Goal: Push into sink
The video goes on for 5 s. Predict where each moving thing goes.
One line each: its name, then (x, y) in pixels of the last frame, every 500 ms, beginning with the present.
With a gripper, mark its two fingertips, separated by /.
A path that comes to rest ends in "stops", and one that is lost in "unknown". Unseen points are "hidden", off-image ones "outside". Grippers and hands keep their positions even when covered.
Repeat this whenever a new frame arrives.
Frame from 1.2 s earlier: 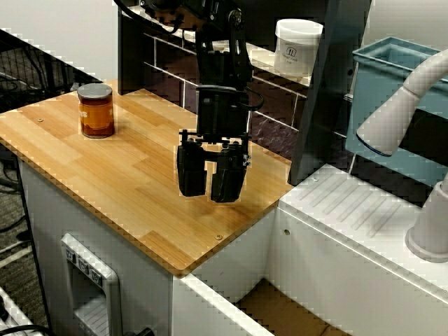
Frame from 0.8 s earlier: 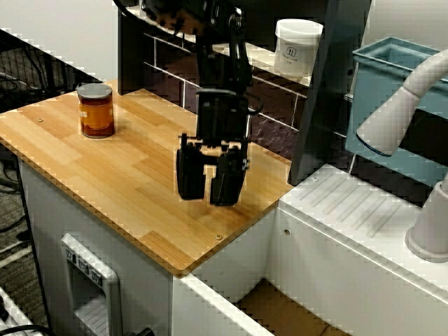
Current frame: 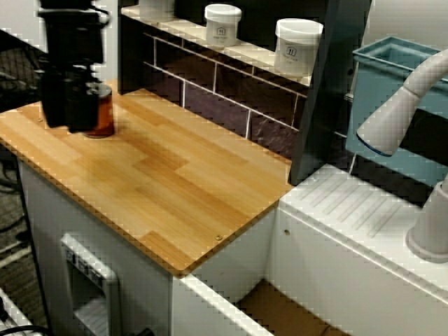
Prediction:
orange can: (97, 111) (97, 111) (97, 111) (97, 111) (105, 117) (127, 133) (149, 150) (231, 248) (285, 308) (295, 312) (301, 315)
black gripper: (56, 125)/(81, 130) (64, 72)/(87, 77) (48, 74)/(71, 79) (42, 84)/(65, 89) (51, 98)/(75, 102) (83, 116)/(107, 121) (115, 135)/(140, 139) (163, 186)/(188, 192) (194, 220)/(220, 227) (200, 227)/(226, 235) (204, 232)/(230, 240)

